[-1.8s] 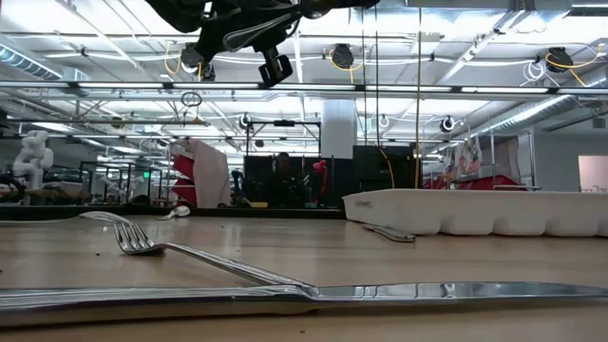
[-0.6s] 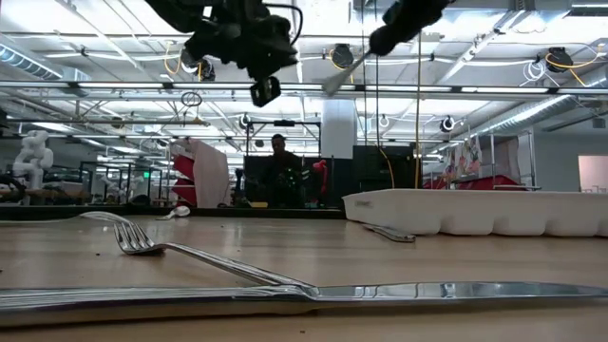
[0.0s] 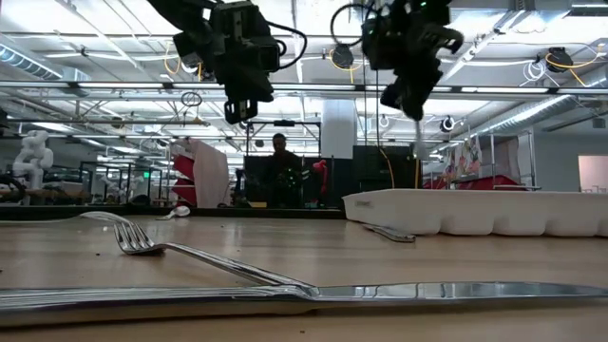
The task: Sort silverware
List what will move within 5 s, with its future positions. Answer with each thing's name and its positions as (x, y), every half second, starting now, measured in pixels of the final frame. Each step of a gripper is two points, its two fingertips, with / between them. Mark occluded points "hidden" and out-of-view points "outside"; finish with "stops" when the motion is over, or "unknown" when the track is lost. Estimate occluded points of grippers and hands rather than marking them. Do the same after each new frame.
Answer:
silver spoon: (418, 133) (389, 161) (382, 185) hidden hidden hidden hidden hidden hidden hidden hidden
silver table knife: (388, 233) (388, 233) (388, 233) (388, 233) (388, 233) (388, 233) (388, 233) (388, 233) (394, 233) (369, 189) (344, 145)
robot's left gripper: (271, 100)/(270, 93) (268, 100)/(267, 92) (264, 101)/(263, 94) (265, 113)/(265, 107) (264, 135)/(266, 131) (237, 157)/(239, 156) (184, 145)/(184, 145) (145, 128)/(146, 127) stops
robot's right gripper: (411, 117)/(411, 117) (383, 147)/(383, 147) (381, 185)/(381, 185) (379, 191)/(376, 196) (378, 142)/(371, 150) (401, 27)/(379, 36) (367, 89)/(338, 96) (403, 199)/(368, 205) (422, 268)/(393, 270) (348, 248)/(347, 248) (246, 153)/(246, 153)

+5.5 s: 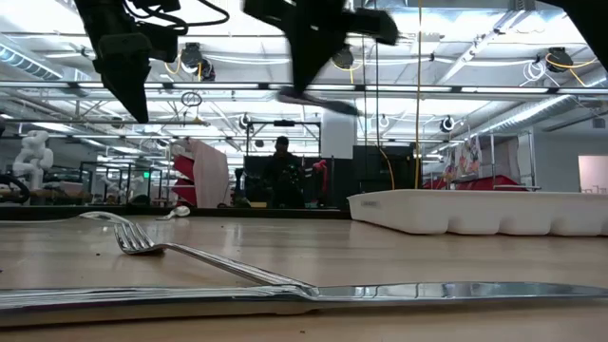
silver table knife: (318, 102) (402, 90) (459, 122) (507, 154) hidden hidden hidden hidden hidden hidden hidden
robot's left gripper: (146, 123)/(146, 122) (153, 121)/(153, 120) (165, 117)/(166, 116) (168, 116)/(170, 115) (177, 112)/(178, 111) stops
robot's right gripper: (299, 97)/(299, 97) (389, 78)/(389, 78) (512, 119)/(512, 119) (526, 159)/(526, 159) (553, 191)/(553, 191) (567, 209)/(567, 209) (561, 206)/(552, 206) (526, 134)/(508, 132) outside outside outside

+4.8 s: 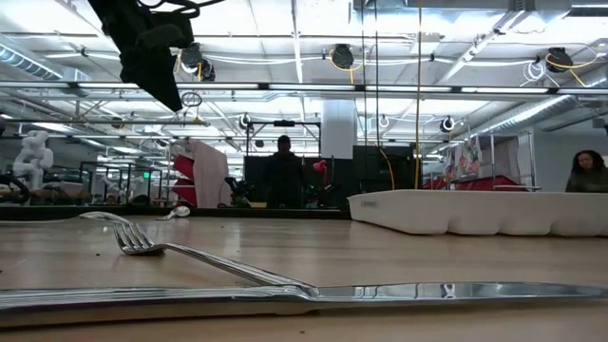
robot's left gripper: (179, 111)/(181, 110) (180, 111)/(181, 109) (180, 111)/(181, 110) (184, 108)/(187, 107) (187, 108)/(189, 107) (186, 108)/(188, 107) (186, 108)/(188, 107) (147, 123)/(149, 122) (79, 182)/(78, 182) (79, 192)/(77, 192) (69, 206)/(67, 206)
robot's right gripper: outside outside outside (575, 131)/(575, 131) (465, 158)/(465, 158) (454, 181)/(454, 181) (454, 200)/(458, 201) (422, 185)/(438, 189) (401, 132)/(413, 137) (396, 122)/(407, 125) (398, 123)/(406, 124)

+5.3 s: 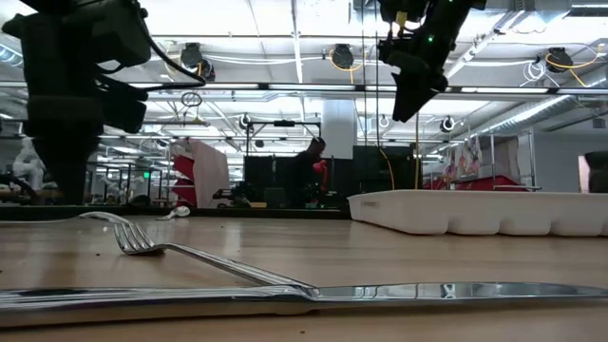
robot's left gripper: (76, 204)/(76, 204) (70, 204)/(70, 205) (62, 221)/(61, 222) (75, 213)/(79, 212) (88, 201)/(90, 198) (161, 185)/(161, 182) (168, 111)/(168, 101) outside (106, 173)/(92, 169) (68, 203)/(58, 211) (63, 230)/(55, 237)
robot's right gripper: (395, 121)/(402, 122) (386, 117)/(391, 117) (386, 117)/(391, 118) (386, 117)/(391, 118) (384, 116)/(390, 117) stops

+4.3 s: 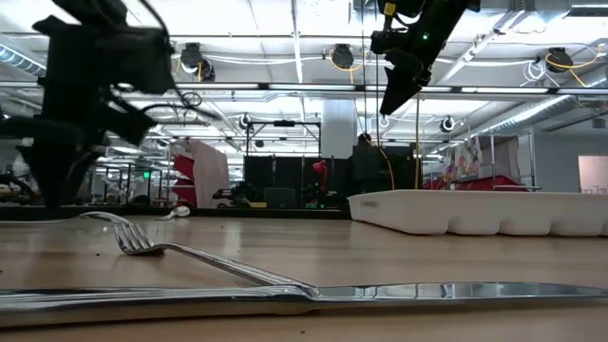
silver spoon: (59, 219) (59, 219) (96, 187) (187, 106) (265, 41) (290, 35) (304, 35) (314, 36) (366, 92) (384, 140) (397, 174)
robot's left gripper: (70, 202)/(55, 208) (67, 220)/(57, 228) (73, 231)/(73, 231) (194, 144)/(194, 144) (276, 25)/(276, 25) (298, 24)/(298, 24) (316, 15)/(316, 15) (324, 14)/(324, 14) (324, 30)/(326, 15) (320, 21)/(321, 4) (315, 23)/(317, 7)
robot's right gripper: (381, 115)/(386, 115) (381, 115)/(386, 115) (381, 115)/(386, 115) (360, 97)/(364, 104) (319, 22)/(318, 37) outside/(307, 4) outside/(306, 2) (302, 2)/(302, 2) (343, 78)/(343, 78) (365, 138)/(365, 138) (377, 166)/(377, 166)

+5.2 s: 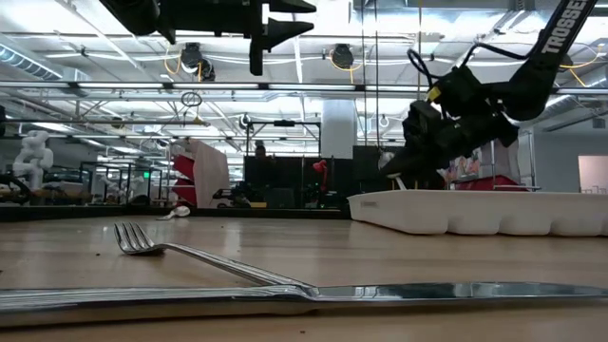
silver fork: (211, 257) (211, 257) (211, 257) (211, 257) (211, 257) (211, 257) (214, 256) (231, 250) (247, 243) (276, 145) (306, 47)
robot's left gripper: (315, 23)/(317, 8) (314, 24)/(317, 9) (306, 71)/(310, 58) (241, 96)/(228, 83) (238, 121)/(215, 110) (216, 177)/(178, 169) (208, 209)/(162, 202) (183, 318)/(144, 325) (223, 255)/(221, 255) (302, 123)/(303, 123) (311, 45)/(312, 45)
robot's right gripper: (380, 179)/(380, 179) (378, 190)/(380, 197) (368, 171)/(373, 186) (374, 139)/(379, 151) (376, 139)/(382, 154) (379, 145)/(386, 159) (379, 146)/(386, 160) (382, 150)/(389, 164) (379, 142)/(386, 158) (371, 83)/(376, 106) (363, 52)/(367, 77)

